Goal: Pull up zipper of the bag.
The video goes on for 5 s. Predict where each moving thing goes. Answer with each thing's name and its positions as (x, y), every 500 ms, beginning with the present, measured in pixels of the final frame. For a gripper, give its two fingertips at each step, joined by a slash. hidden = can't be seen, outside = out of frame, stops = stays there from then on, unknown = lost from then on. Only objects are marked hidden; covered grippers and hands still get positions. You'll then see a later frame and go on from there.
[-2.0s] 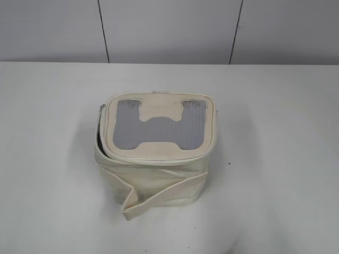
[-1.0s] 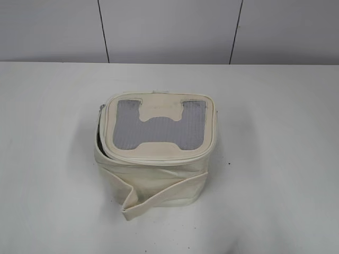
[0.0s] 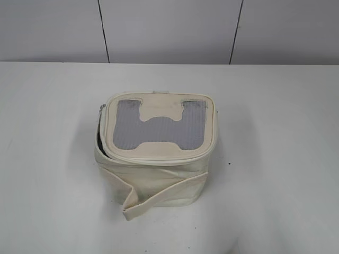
robot's left gripper: outside outside outside/(17, 109) (30, 112)/(46, 109) (48, 108)/(68, 104) (55, 94)/(74, 88) (56, 95)/(74, 89) (56, 96)/(74, 89) (56, 96)/(74, 89) (62, 94)/(79, 93) (68, 90)/(82, 100)
robot's right gripper: outside outside outside (286, 38)/(311, 23) (192, 30)/(204, 14) (131, 67)/(140, 53) (125, 94)/(134, 82) (124, 100)/(133, 91) (127, 96)/(128, 96) (129, 92)/(129, 92) (126, 94)/(127, 93)

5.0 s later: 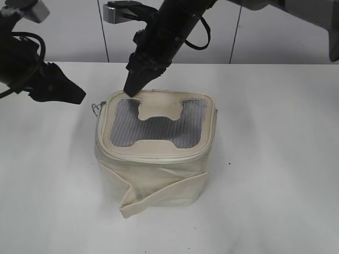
metal ring zipper pull: (97, 108) (98, 108) (101, 108) (101, 107) (100, 107) (100, 107) (100, 107) (100, 106) (100, 105) (96, 100) (93, 96)
robot's left gripper: (67, 89)/(81, 99) (81, 97)/(93, 113) (96, 108)/(101, 116) (97, 120)/(97, 120) (89, 115)/(89, 115) (78, 94)/(89, 106) (67, 109)/(84, 114) (85, 108)/(97, 117) (101, 107)/(104, 109) (94, 104)/(94, 104) (81, 104)/(81, 104)

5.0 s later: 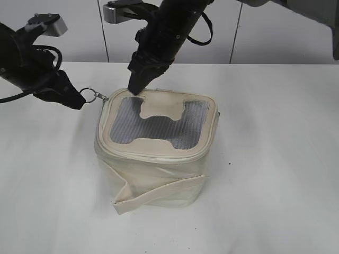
metal ring zipper pull: (93, 96) (95, 103) (98, 108) (100, 107) (101, 108) (95, 117) (92, 121) (91, 133) (90, 147) (89, 160) (119, 168)
robot's left gripper: (81, 105)/(81, 105) (94, 122)/(94, 122) (92, 124)/(94, 126) (96, 109)/(102, 115) (101, 112)/(101, 112) (87, 126)/(87, 126) (84, 129)/(84, 129) (74, 124)/(74, 124) (67, 134)/(67, 134) (75, 163)/(75, 163) (105, 182)/(105, 182)

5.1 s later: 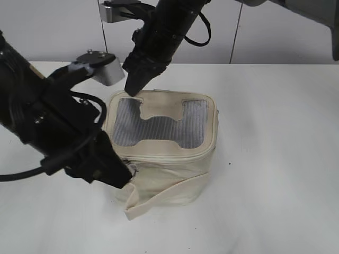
metal ring zipper pull: (128, 170) (172, 171) (170, 175) (166, 176) (162, 177) (161, 177) (161, 178) (161, 180) (164, 179) (163, 180) (161, 181)
robot's left gripper: (125, 181)/(125, 181) (175, 182)/(175, 182) (172, 187)/(173, 188) (131, 146)/(146, 165) (109, 69)/(127, 80) (151, 49)/(166, 58) (190, 72)/(200, 80) (191, 98)/(202, 107) (197, 105)/(199, 106) (194, 102)/(196, 103) (194, 102)/(196, 103)
robot's right gripper: (131, 93)/(131, 92) (130, 93)/(131, 92) (131, 92)/(132, 92) (135, 77)/(150, 68) (191, 42)/(206, 37) (248, 56)/(263, 53) (263, 88)/(277, 85) (264, 98)/(278, 96) (258, 94)/(271, 92) (250, 111)/(259, 107) (229, 130)/(238, 121)

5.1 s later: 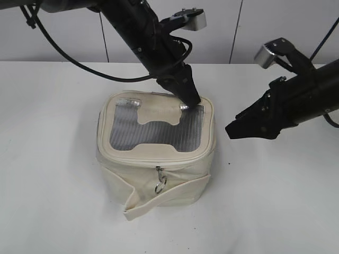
metal ring zipper pull: (160, 182) (159, 182) (159, 182) (160, 182) (160, 182) (160, 183) (159, 184) (158, 184) (151, 183) (141, 187) (139, 189)
metal ring zipper pull: hidden hidden hidden hidden (218, 130) (221, 137) (225, 145) (218, 168) (177, 178) (138, 175) (131, 174)
robot's right gripper: (227, 133)/(236, 124) (212, 142)/(222, 129) (205, 133)/(215, 122) (207, 123)/(207, 123) (218, 135)/(218, 135) (227, 138)/(227, 138) (233, 157)/(233, 157) (238, 177)/(238, 177) (175, 201)/(175, 201) (127, 188)/(128, 188) (126, 187)/(126, 187)

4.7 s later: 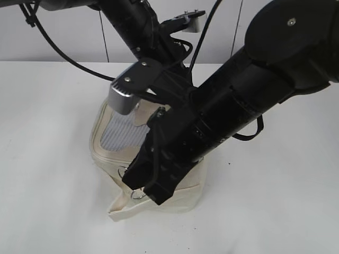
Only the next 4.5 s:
metal ring zipper pull: (138, 189) (142, 188) (145, 187) (141, 186) (141, 186) (146, 186) (150, 186) (151, 182) (153, 184) (153, 185)
metal ring zipper pull: (129, 173) (139, 177) (146, 180) (132, 173) (132, 173) (148, 179) (163, 185) stops
robot's left gripper: (193, 106)/(195, 107) (193, 105)/(195, 106) (194, 104)/(196, 105) (195, 103)/(196, 105) (194, 105)/(196, 106) (190, 94)/(194, 97) (176, 63)/(184, 69) (97, 20)/(110, 26) outside outside
robot's right gripper: (123, 187)/(124, 186) (142, 196)/(142, 196) (157, 189)/(157, 188) (132, 171)/(132, 171) (122, 178)/(122, 178) (133, 177)/(151, 153) (176, 144)/(201, 123) (255, 103)/(283, 96) (328, 87)/outside outside

